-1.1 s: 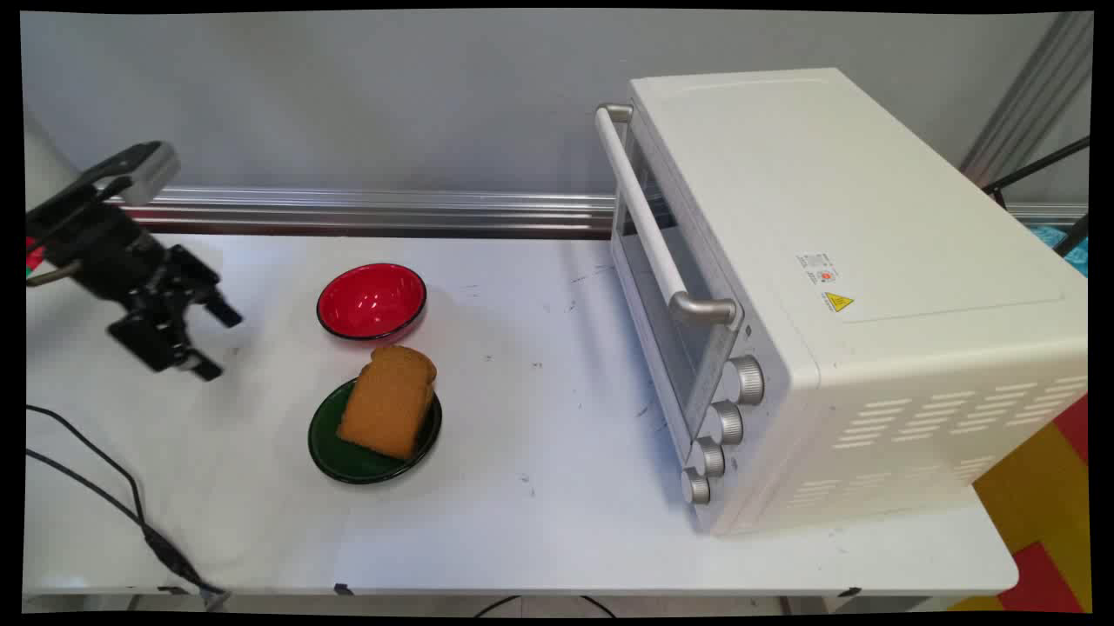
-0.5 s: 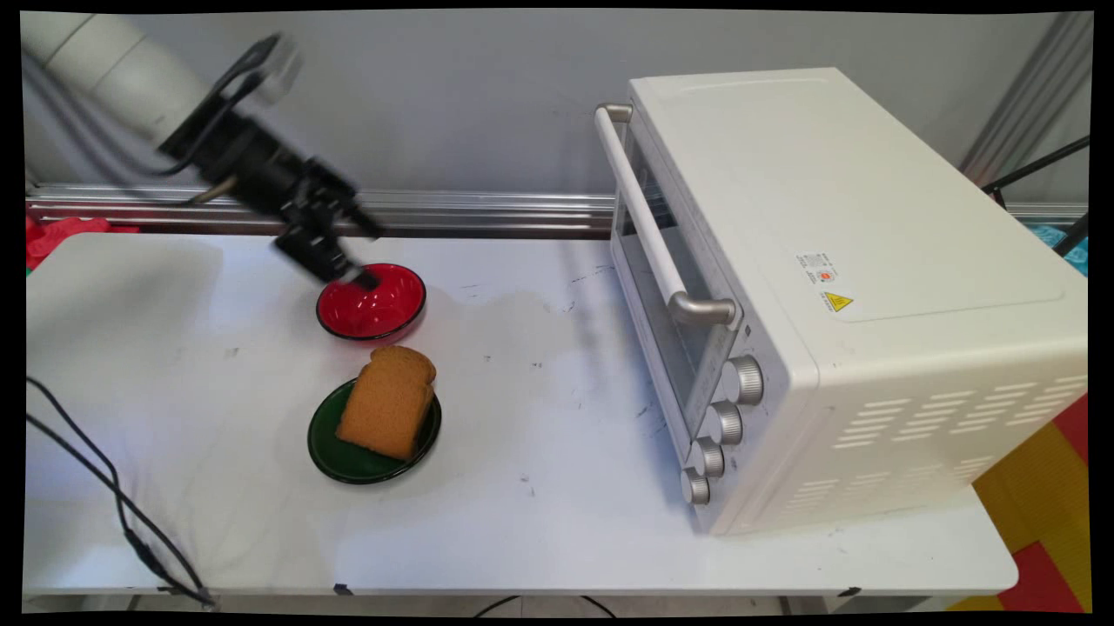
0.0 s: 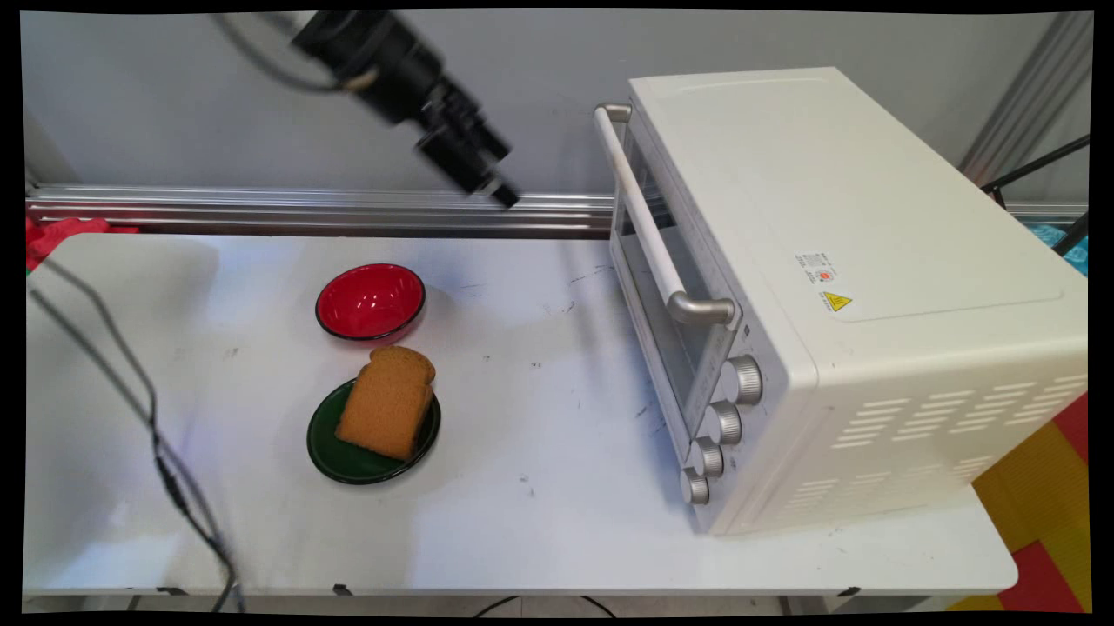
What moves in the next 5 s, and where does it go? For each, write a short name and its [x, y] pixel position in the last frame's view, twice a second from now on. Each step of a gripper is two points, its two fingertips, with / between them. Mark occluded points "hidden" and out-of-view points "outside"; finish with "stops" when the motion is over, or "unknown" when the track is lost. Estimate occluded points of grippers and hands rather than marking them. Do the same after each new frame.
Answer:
glass oven door with handle: [668, 278] [668, 278] [668, 278] [668, 278] [668, 278] [666, 278] [653, 279] [622, 287] [600, 296] [586, 305] [576, 315]
black robot gripper: [512, 202]/[503, 155] [599, 142]/[582, 101] [626, 133]/[611, 103] [636, 141]/[624, 116] [647, 164]/[635, 140] [653, 188]/[639, 163] [636, 220]/[625, 194] [581, 232]/[575, 209] [549, 260]/[546, 237] [527, 285]/[525, 262] [506, 300]/[505, 278]

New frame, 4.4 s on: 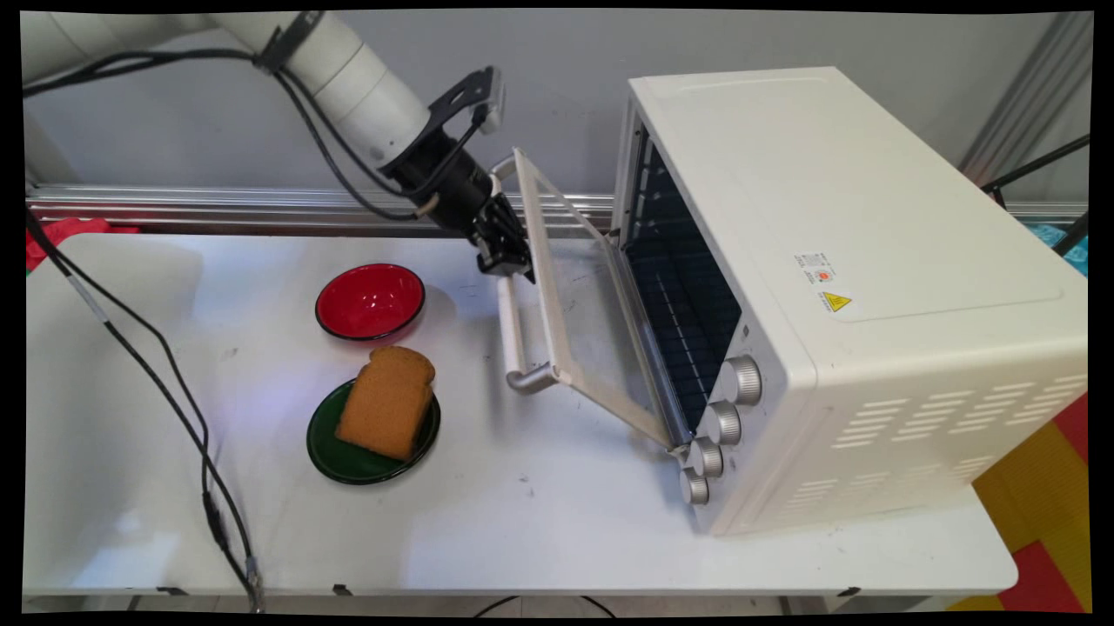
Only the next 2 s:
glass oven door with handle: [588, 303] [578, 313] [567, 323] [563, 333] [560, 339]
black robot gripper: [531, 282]/[529, 259] [510, 297]/[509, 275] [489, 313]/[489, 290] [476, 328]/[476, 309] [468, 337]/[468, 320]

